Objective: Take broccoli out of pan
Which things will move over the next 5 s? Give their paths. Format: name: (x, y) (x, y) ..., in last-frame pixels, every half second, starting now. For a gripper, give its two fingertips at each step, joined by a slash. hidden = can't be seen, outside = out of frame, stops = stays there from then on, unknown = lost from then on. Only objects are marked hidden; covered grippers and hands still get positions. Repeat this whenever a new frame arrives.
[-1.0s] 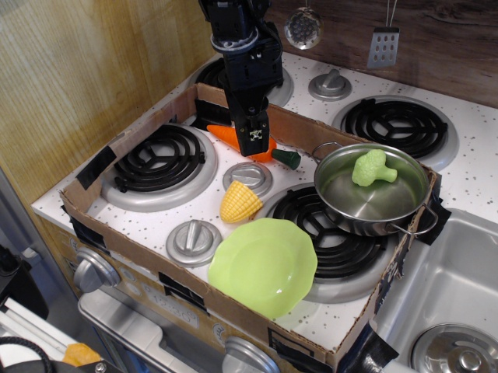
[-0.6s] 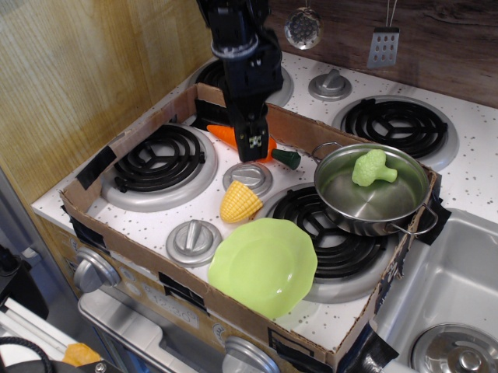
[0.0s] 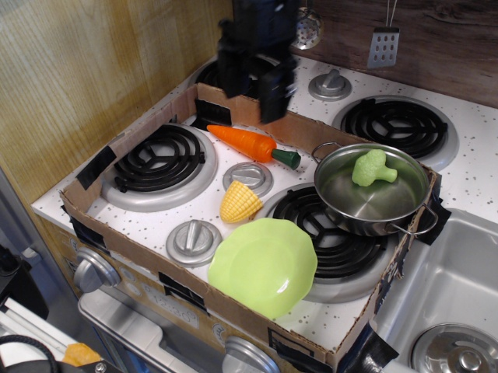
green toy broccoli: (373, 169) (373, 169) (373, 169) (373, 169) (373, 169) (366, 167) (359, 166) (360, 163) (367, 137) (332, 103) (222, 117)
steel pan: (373, 189) (373, 189) (373, 189) (373, 189) (373, 189) (365, 186) (357, 183) stops
black robot gripper: (232, 96)/(270, 121) (282, 105)/(338, 119) (320, 122)/(388, 133) (338, 146)/(406, 161) (342, 168)/(406, 180) (331, 176)/(396, 188) (321, 185)/(385, 196) (340, 185)/(373, 190) (348, 162)/(377, 165) (311, 125)/(342, 129) (202, 138)/(233, 142)

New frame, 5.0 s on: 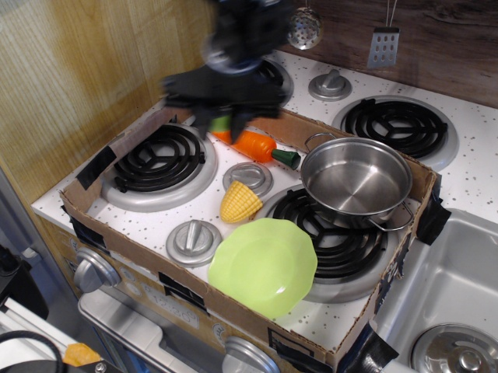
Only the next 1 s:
green toy broccoli: (222, 117) (167, 137) (168, 151)
black robot gripper: (202, 138)/(233, 142) (151, 160)/(180, 162) (149, 171)/(189, 175)

